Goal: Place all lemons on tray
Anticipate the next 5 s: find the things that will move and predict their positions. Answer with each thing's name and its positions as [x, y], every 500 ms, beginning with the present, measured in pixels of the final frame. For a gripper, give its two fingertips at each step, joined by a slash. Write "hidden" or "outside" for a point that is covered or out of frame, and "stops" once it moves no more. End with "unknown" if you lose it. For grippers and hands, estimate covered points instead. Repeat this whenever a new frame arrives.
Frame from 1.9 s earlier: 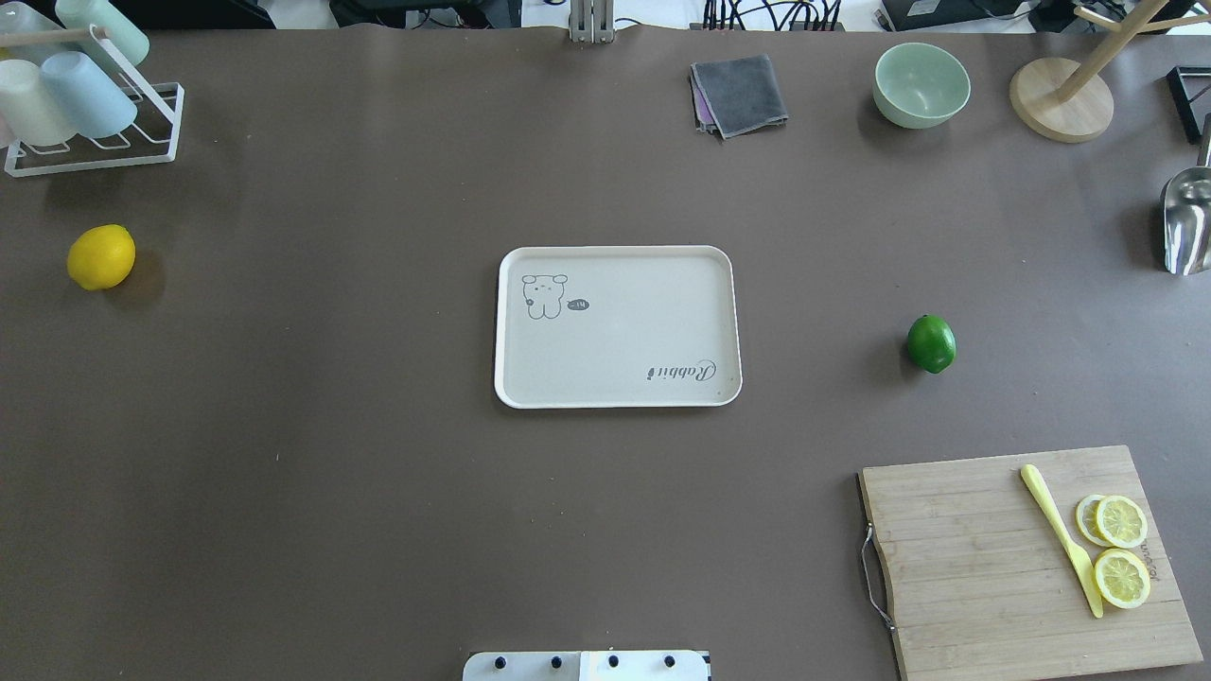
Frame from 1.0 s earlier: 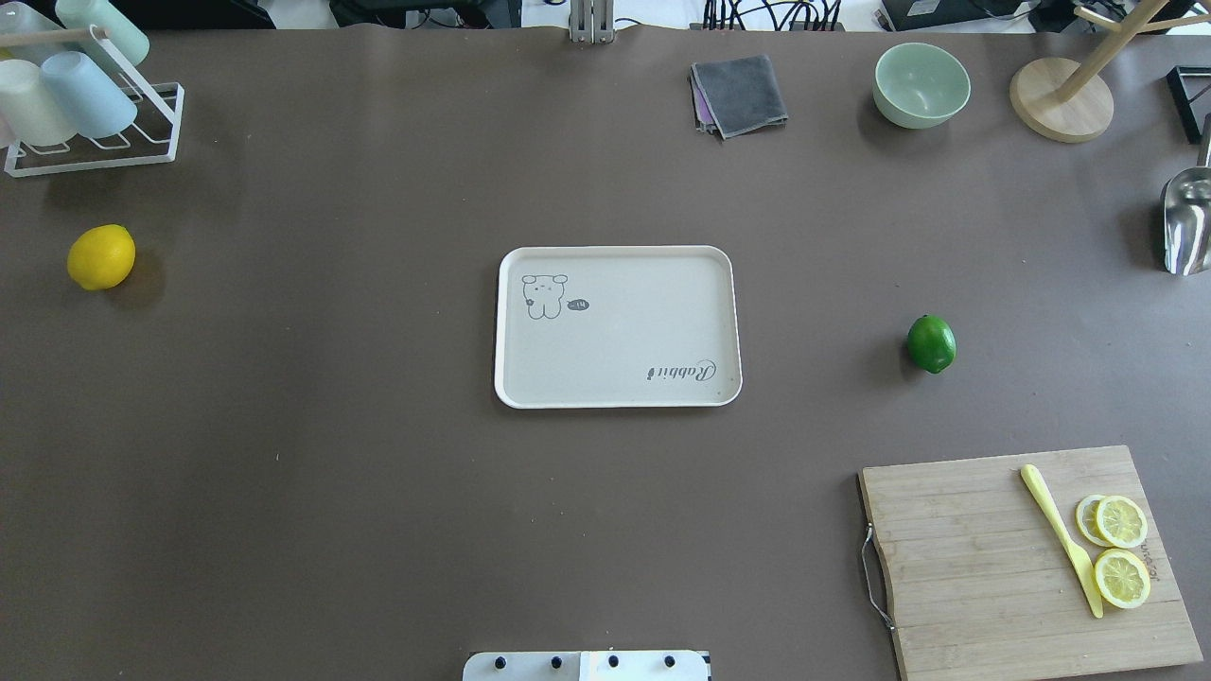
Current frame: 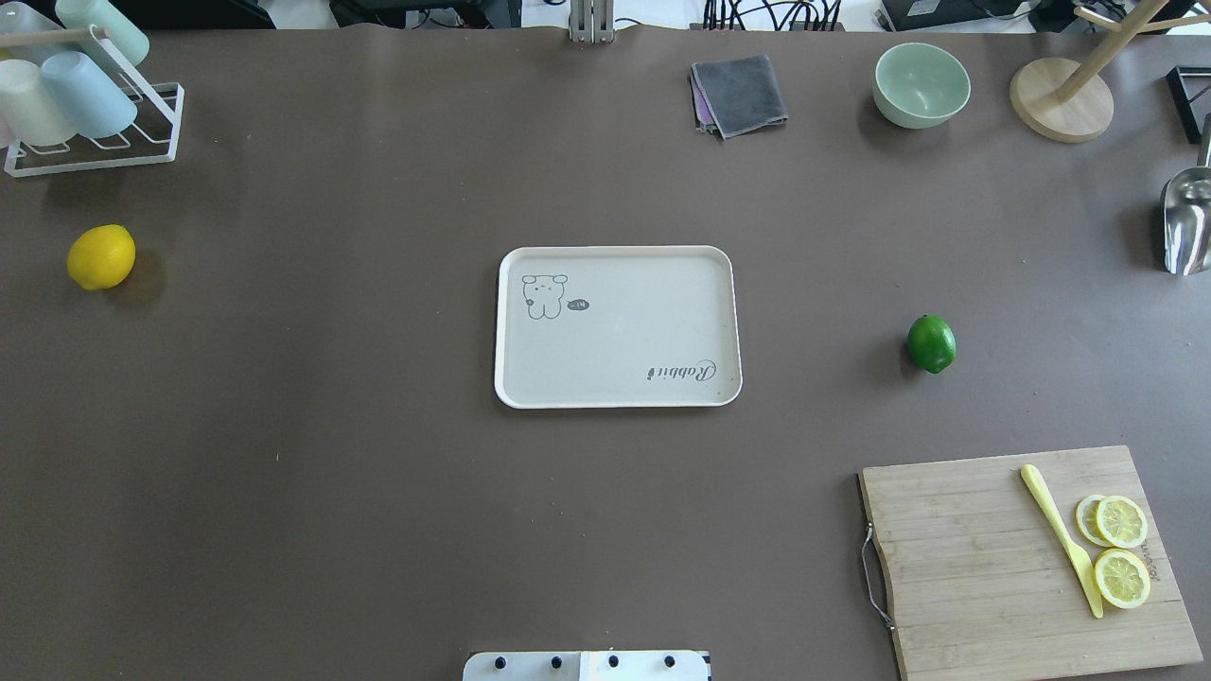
robot's right gripper: outside outside outside outside outside [1131, 233]/[1205, 225] [1033, 255]/[1108, 248] [943, 311]/[1013, 304] [897, 333]/[960, 327] [896, 343]/[957, 337] [903, 338]/[941, 335]

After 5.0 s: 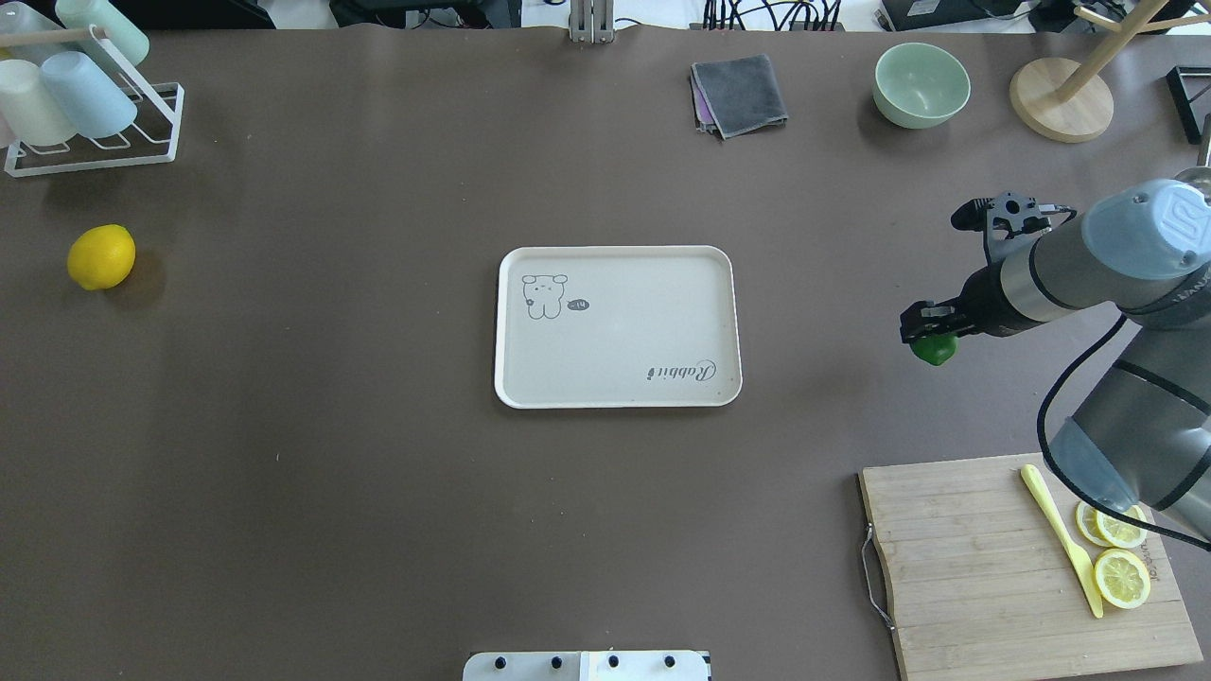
yellow lemon: [102, 257] [102, 257] [102, 257] [102, 257] [102, 257] [107, 260] [131, 250] [281, 215] [450, 225] [523, 263] [539, 293]
green lime: [931, 337] [906, 317] [889, 303] [855, 300] [828, 308] [817, 313] [805, 309] [769, 308] [726, 295] [702, 295] [692, 308]
robot's left gripper: outside outside/[33, 191] [14, 221]/[79, 232] [36, 243]/[97, 255] [60, 236]/[121, 250] [86, 244]/[140, 258] [119, 237]/[163, 247] [240, 186]/[285, 181] [434, 219]/[482, 204] [519, 264]/[568, 248] [532, 298]/[580, 283]
robot's right gripper: [902, 336]/[941, 333] [875, 314]/[919, 313] [854, 297]/[899, 298] [821, 292]/[867, 294] [795, 301]/[841, 304] [782, 306]/[828, 308] [771, 302]/[817, 305] [747, 305]/[794, 308] [696, 291]/[743, 294] [666, 275]/[710, 277] [655, 302]/[697, 304]

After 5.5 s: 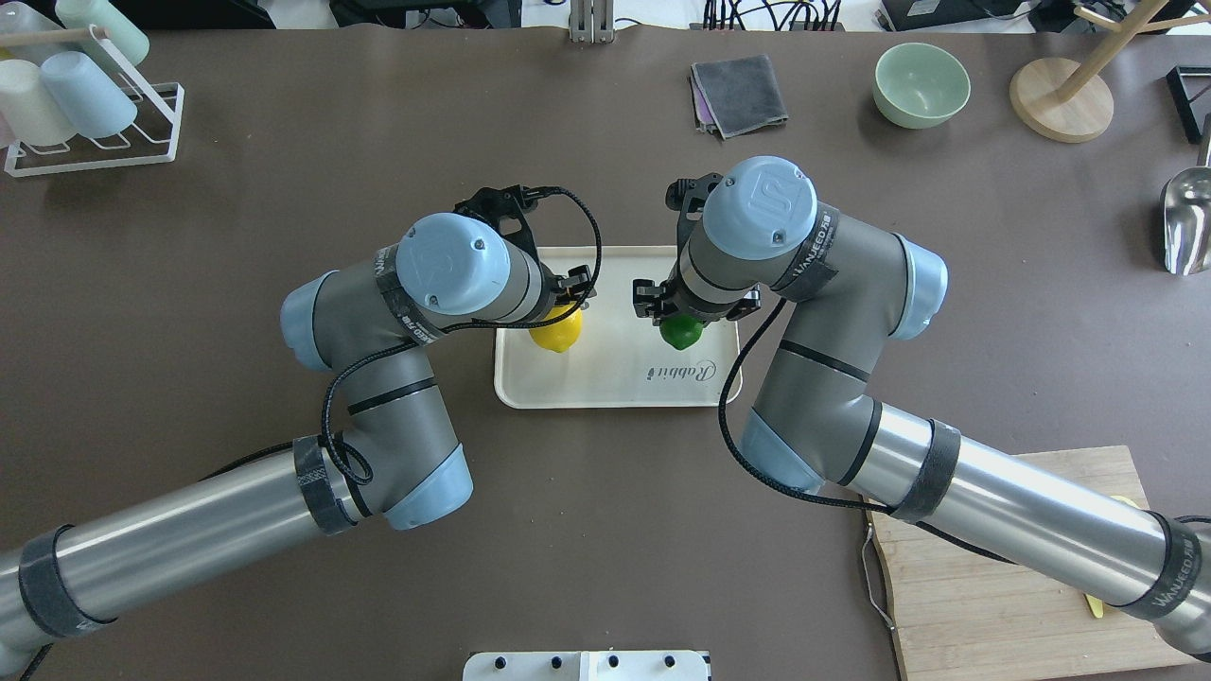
robot's left gripper: [528, 311]/[575, 298] [525, 310]/[575, 297] [515, 305]/[580, 288] [433, 236]/[501, 229] [292, 174]/[361, 173] [164, 155]/[237, 162] outside/[18, 175] outside outside outside outside
robot's right gripper: [655, 319]/[697, 320] [655, 320]/[695, 321] [643, 309]/[704, 311] [672, 254]/[741, 257] [776, 211]/[844, 206] [870, 184]/[940, 173] [1071, 213]/[1143, 191] outside outside outside outside

